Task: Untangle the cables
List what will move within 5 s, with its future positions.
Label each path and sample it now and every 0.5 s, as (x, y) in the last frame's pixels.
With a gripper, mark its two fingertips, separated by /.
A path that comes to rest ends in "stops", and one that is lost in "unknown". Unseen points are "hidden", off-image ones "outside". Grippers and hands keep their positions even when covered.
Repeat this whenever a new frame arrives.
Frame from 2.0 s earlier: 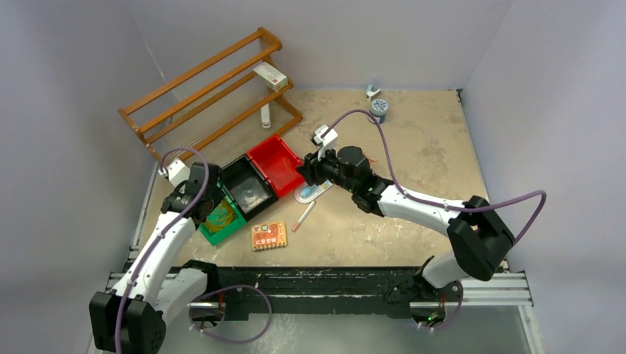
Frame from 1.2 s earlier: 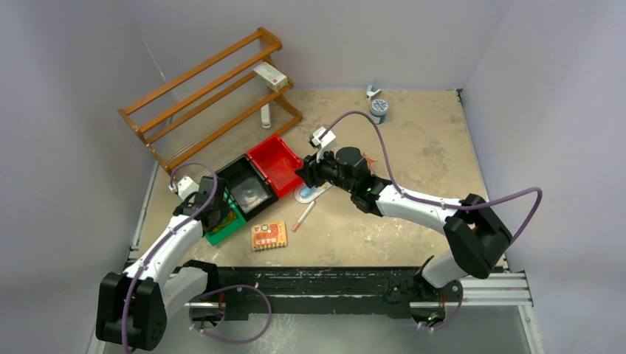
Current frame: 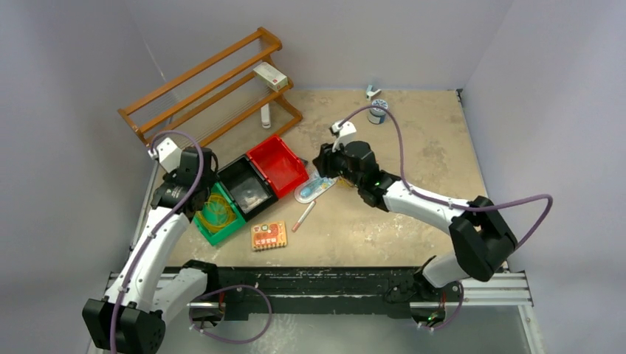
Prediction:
orange cable: hidden (356, 172) (356, 172) (356, 172) (356, 172) (355, 167) (355, 166) (354, 167) (354, 167) (347, 157) (343, 147)
robot's left gripper: (195, 186)/(207, 175) (233, 170)/(248, 165) (235, 157)/(252, 154) (236, 157)/(253, 153) (237, 156)/(253, 153) (267, 151)/(282, 149) (316, 146)/(331, 155) (335, 138)/(346, 154) (343, 140)/(344, 141) (337, 124)/(338, 124) (340, 119)/(341, 119)
robot's right gripper: (314, 160)/(324, 156) (334, 156)/(345, 151) (335, 159)/(344, 151) (338, 165)/(346, 157) (340, 158)/(341, 157) (351, 130)/(351, 130) (355, 125)/(355, 125) (346, 127)/(346, 127) (346, 127)/(347, 127) (358, 154)/(372, 148) (336, 143)/(350, 133)

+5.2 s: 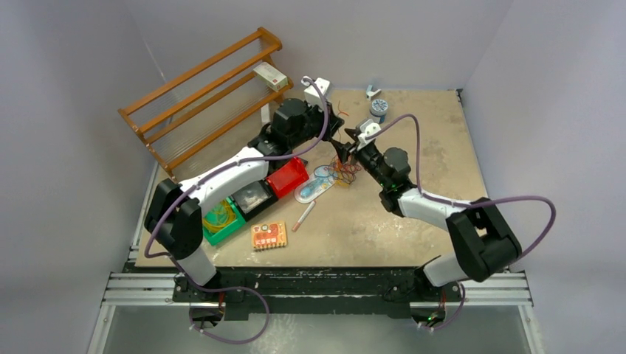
orange cable: (343, 146) (343, 129) (321, 108) (296, 86) (295, 71) (292, 93) (289, 122) (282, 148) (280, 158) (281, 162) (282, 167)
robot's left gripper: (343, 121)/(344, 121) (343, 92)/(343, 93) (313, 59)/(315, 59) (278, 29)/(279, 30) (274, 18)/(276, 18) (279, 54)/(281, 54) (267, 87)/(269, 87) (263, 107)/(264, 107) (259, 122)/(260, 122) (250, 130)/(251, 130) (257, 138)/(258, 138)
robot's right gripper: (331, 138)/(344, 129) (337, 142)/(344, 138) (346, 164)/(358, 161) (348, 178)/(360, 177) (352, 172)/(366, 171) (361, 158)/(377, 154) (358, 160)/(374, 155) (355, 162)/(371, 157) (354, 161)/(370, 155) (352, 162)/(367, 156) (349, 161)/(364, 154)

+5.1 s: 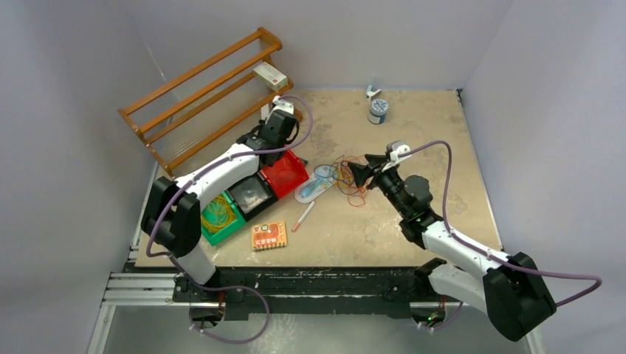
robot's left gripper: (264, 143)/(265, 143) (270, 155)/(271, 155) (266, 164)/(272, 165) (259, 147)/(273, 149) (276, 154)/(290, 159) (284, 172)/(295, 178) (278, 175)/(283, 177) (277, 166)/(288, 171) (268, 155)/(278, 158) (274, 145)/(288, 148) (268, 145)/(286, 148)
robot's right gripper: (349, 161)/(364, 154) (349, 161)/(364, 154) (349, 162)/(364, 154) (348, 161)/(363, 154) (345, 160)/(360, 152) (344, 161)/(359, 153) (345, 161)/(359, 153) (345, 161)/(360, 153) (346, 161)/(361, 154) (355, 151)/(372, 149) (359, 165)/(375, 162)

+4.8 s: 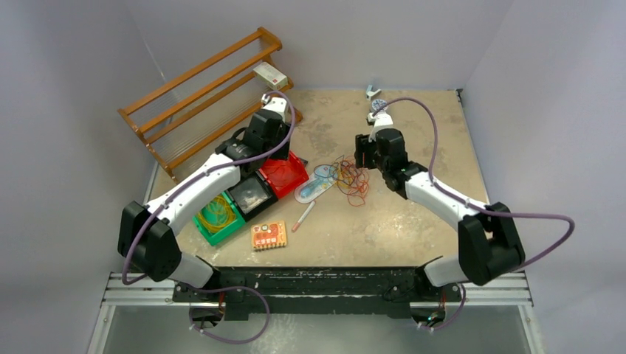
orange cable: (354, 176) (354, 176) (354, 175) (355, 172) (356, 169) (357, 165) (359, 162) (358, 161) (357, 160) (355, 156) (353, 144)
robot's left gripper: (271, 145)/(286, 147) (268, 146)/(286, 148) (264, 147)/(283, 148) (268, 147)/(286, 149) (272, 145)/(291, 146) (284, 131)/(305, 135) (323, 127)/(340, 142) (349, 130)/(360, 143) (359, 132)/(360, 133) (356, 126)/(356, 126) (354, 109)/(355, 109)
robot's right gripper: (356, 154)/(373, 151) (361, 167)/(376, 164) (363, 159)/(372, 157) (364, 154)/(365, 154) (371, 134)/(371, 134) (371, 118)/(371, 118) (366, 125)/(366, 125) (365, 126)/(365, 126) (365, 128)/(365, 128) (362, 151)/(379, 141) (349, 146)/(364, 135)

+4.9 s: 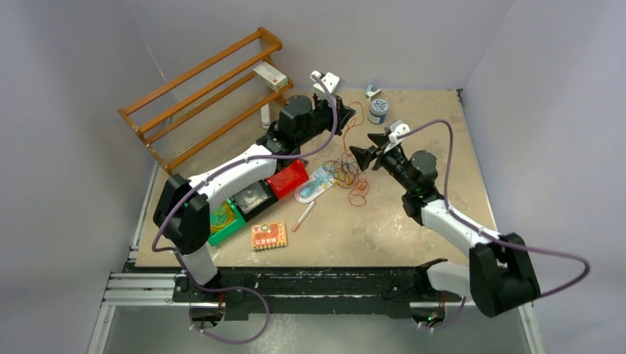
orange cable: (353, 146) (349, 132) (344, 119) (342, 108) (350, 102) (355, 97) (347, 102) (357, 89) (357, 64) (350, 64) (326, 93)
robot's left gripper: (354, 110)/(355, 111) (355, 93)/(356, 93) (341, 68)/(342, 68) (317, 74)/(318, 74) (311, 98)/(312, 99) (310, 104)/(311, 104) (309, 107)/(310, 108) (308, 102)/(309, 103) (307, 97)/(308, 97) (305, 85)/(306, 85) (282, 103)/(283, 103)
robot's right gripper: (351, 146)/(367, 134) (339, 137)/(349, 129) (341, 142)/(343, 141) (354, 120)/(354, 120) (370, 100)/(370, 100) (396, 49)/(396, 49) (378, 80)/(378, 80) (400, 37)/(400, 37) outside outside (350, 50)/(350, 50)

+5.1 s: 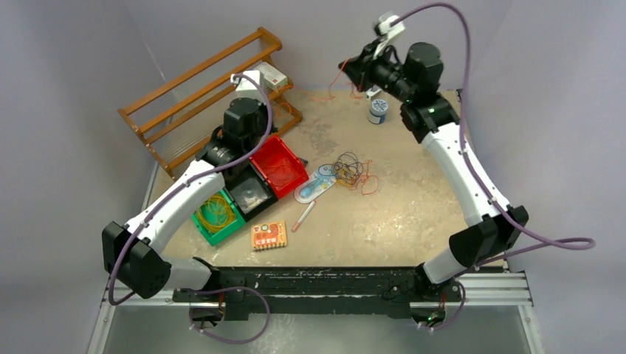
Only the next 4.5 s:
orange cable: (322, 99) (299, 135) (298, 145) (291, 153) (287, 160) (283, 165) (280, 169) stops
robot's left gripper: (272, 111)/(273, 111) (268, 143)/(269, 143) (271, 151)/(278, 150) (256, 149)/(269, 146) (225, 140)/(241, 135) (222, 145)/(238, 141) (222, 145)/(238, 141) (226, 146)/(243, 143) (243, 148)/(261, 146) (242, 150)/(264, 147)
robot's right gripper: (339, 64)/(339, 64) (296, 111)/(296, 111) (296, 120)/(296, 120) (289, 125)/(289, 125) (267, 131)/(267, 131) (264, 148)/(264, 148) (266, 154)/(269, 152) (276, 147)/(283, 141) (336, 139)/(347, 134) (354, 151)/(365, 149)

